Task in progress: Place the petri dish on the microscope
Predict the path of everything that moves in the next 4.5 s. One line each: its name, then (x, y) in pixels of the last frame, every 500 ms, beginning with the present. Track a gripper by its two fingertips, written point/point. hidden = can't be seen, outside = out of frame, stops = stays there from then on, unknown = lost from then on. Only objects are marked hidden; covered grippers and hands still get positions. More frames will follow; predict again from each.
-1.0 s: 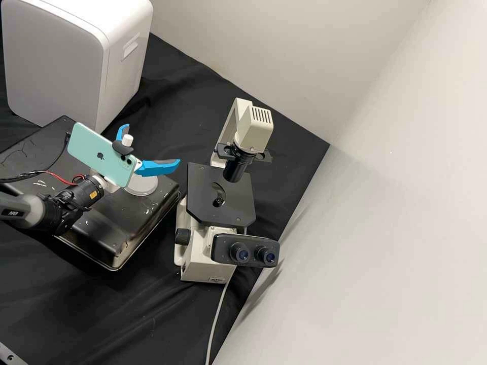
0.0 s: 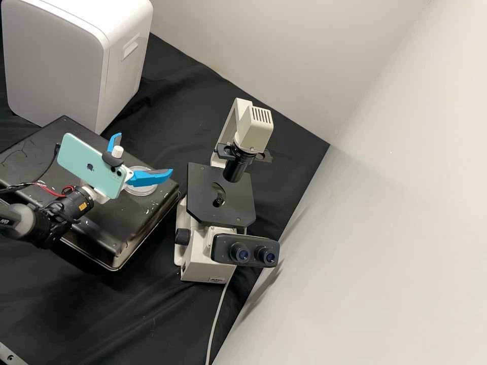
blue two-finger gripper: (121, 134)/(173, 170) (108, 140)/(161, 175) (100, 149)/(152, 182) (100, 150)/(152, 183) (106, 151)/(157, 185) (117, 158)/(166, 195) (115, 165)/(162, 202) (117, 163)/(164, 199) (119, 158)/(167, 194) (121, 156)/(168, 191)

